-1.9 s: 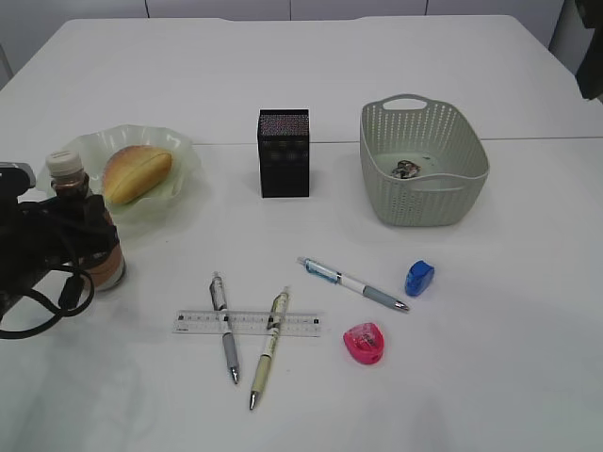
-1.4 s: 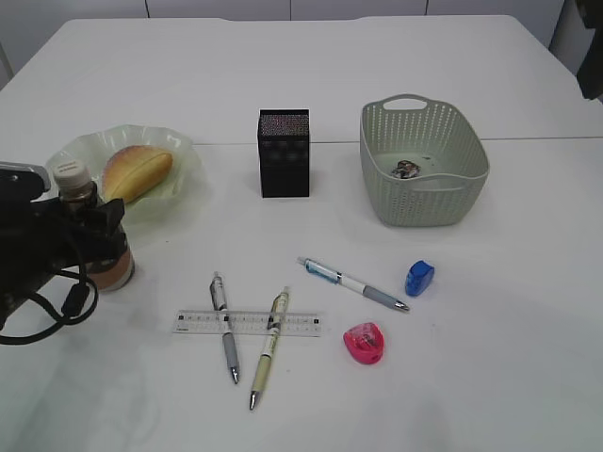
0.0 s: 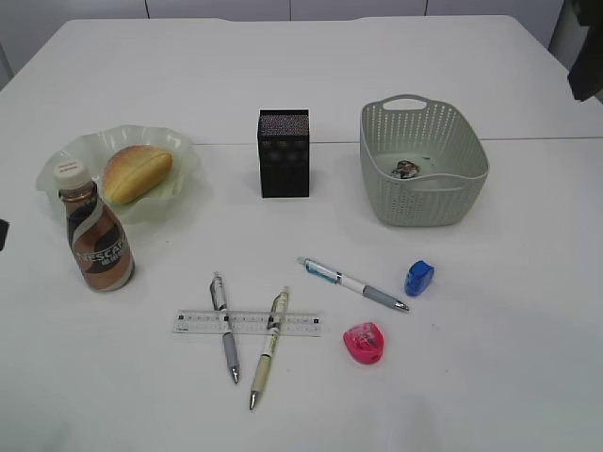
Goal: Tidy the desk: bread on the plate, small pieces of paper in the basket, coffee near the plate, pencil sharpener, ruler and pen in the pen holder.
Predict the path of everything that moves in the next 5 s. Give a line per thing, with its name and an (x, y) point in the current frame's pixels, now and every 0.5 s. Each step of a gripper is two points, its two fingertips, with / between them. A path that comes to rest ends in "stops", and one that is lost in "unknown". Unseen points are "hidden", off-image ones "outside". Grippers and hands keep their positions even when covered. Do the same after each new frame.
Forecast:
robot's right gripper: (580, 86)/outside (539, 107)/(593, 111) (517, 171)/(571, 177) (464, 220)/(513, 239) (432, 230)/(472, 248) (419, 242)/(454, 260) (410, 268)/(444, 286) (409, 275)/(442, 292) (408, 270)/(442, 287) (410, 279)/(441, 294) (410, 286)/(441, 301)

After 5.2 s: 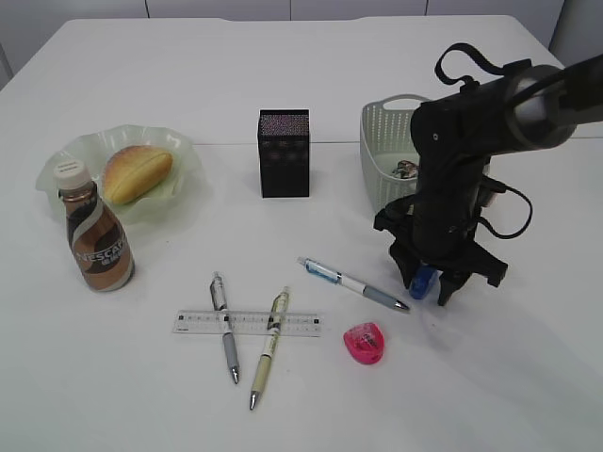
blue pencil sharpener: (423, 282) (427, 285) (433, 291) (432, 305) (426, 264) (411, 158) (348, 91) (292, 46) (288, 70) (289, 85) hidden
robot's right gripper: (410, 286)/(441, 301) (418, 290)/(434, 298) (427, 298)/(442, 303) (422, 315)/(438, 313) (413, 276)/(429, 273) (389, 168)/(404, 163) (329, 29)/(344, 24) (286, 61)/(299, 57) (281, 79)/(293, 76) (287, 93)/(298, 90) (283, 105)/(299, 101)

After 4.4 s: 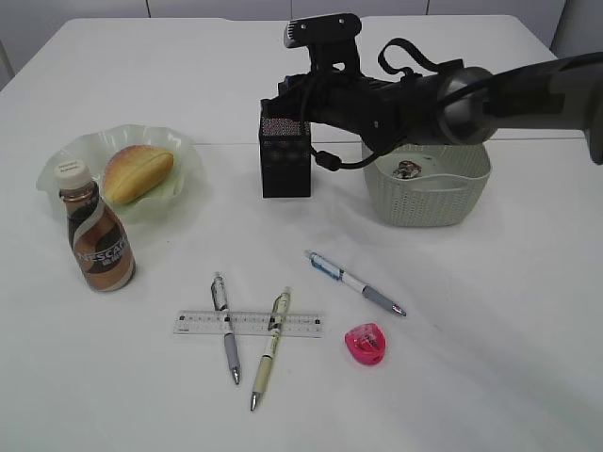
robot's right gripper: (285, 91)/(297, 88) (284, 102)/(299, 99) (282, 107)/(301, 103) (309, 93)/(332, 93) (345, 135)/(381, 134) (341, 279)/(382, 271) (372, 343)/(413, 331) (339, 318)/(384, 308) (340, 340)/(385, 326) (339, 347)/(383, 333) (341, 359)/(384, 344)

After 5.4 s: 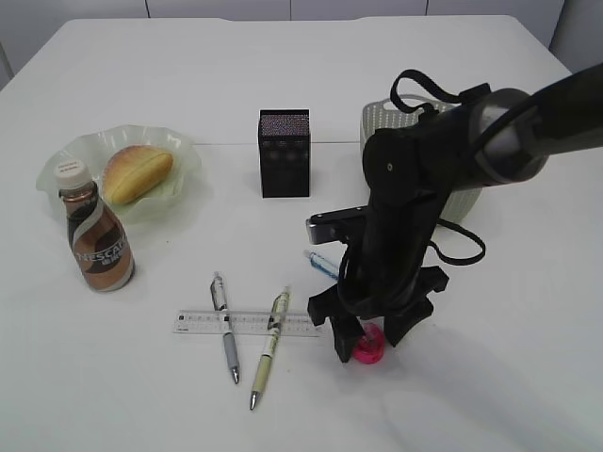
pink pencil sharpener: (366, 343) (372, 344) (373, 329) (347, 217) (313, 141) (289, 82) (289, 89) (287, 102) (286, 103) hidden hidden
robot's right gripper: (341, 358)/(384, 344) (351, 357)/(377, 347) (352, 351)/(378, 342) (330, 210)/(356, 201) (292, 129)/(316, 119) (278, 95)/(300, 87) (276, 97)/(297, 89) (272, 113)/(292, 105) stops

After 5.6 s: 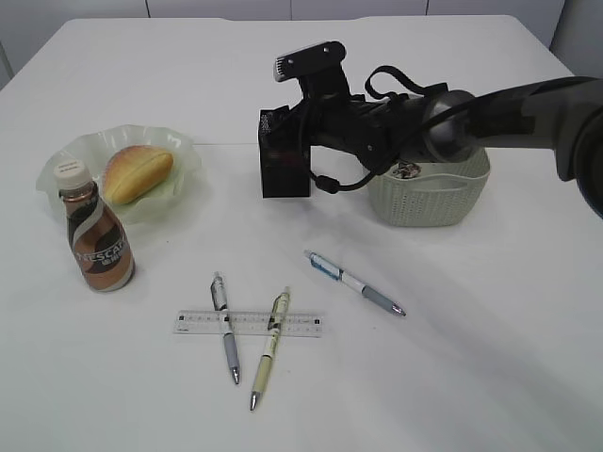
robot's left gripper: outside outside outside outside (2, 221)/(28, 255) (124, 228)/(134, 272) (222, 233)/(232, 268) (247, 287)/(253, 323) (252, 300)/(258, 335) (253, 313)/(259, 348) (254, 310)/(259, 345)
robot's right gripper: (270, 121)/(298, 110) (278, 115)/(309, 102) (326, 96)/(366, 88) (380, 105)/(427, 94) (392, 80)/(441, 70) (450, 166)/(503, 152) (502, 158)/(561, 145) (513, 146)/(572, 135) stops

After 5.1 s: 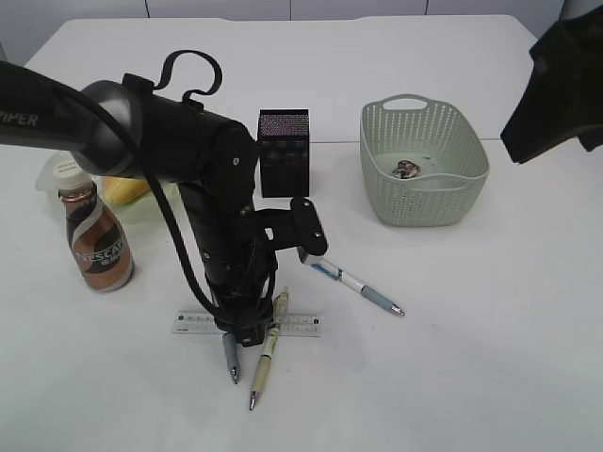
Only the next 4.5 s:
clear plastic ruler: (247, 323) (247, 323) (247, 324) (248, 326) (249, 310) (254, 265) (277, 192) (288, 106) (299, 61) (301, 49)
robot's left gripper: (254, 310)/(259, 345) (253, 317)/(258, 352) (253, 323)/(257, 349) (252, 326)/(258, 346) (243, 327)/(253, 346) (254, 278)/(268, 293) (286, 187)/(309, 194) (289, 88)/(312, 96) (317, 21)/(339, 28) (311, 22)/(331, 28)
robot's right gripper: (514, 149)/(574, 137) (514, 148)/(574, 137) (516, 147)/(575, 135) (516, 147)/(575, 135) (516, 147)/(575, 135) (515, 148)/(575, 136) (514, 148)/(574, 137) (514, 148)/(574, 137) (538, 142)/(597, 126) (549, 139)/outside

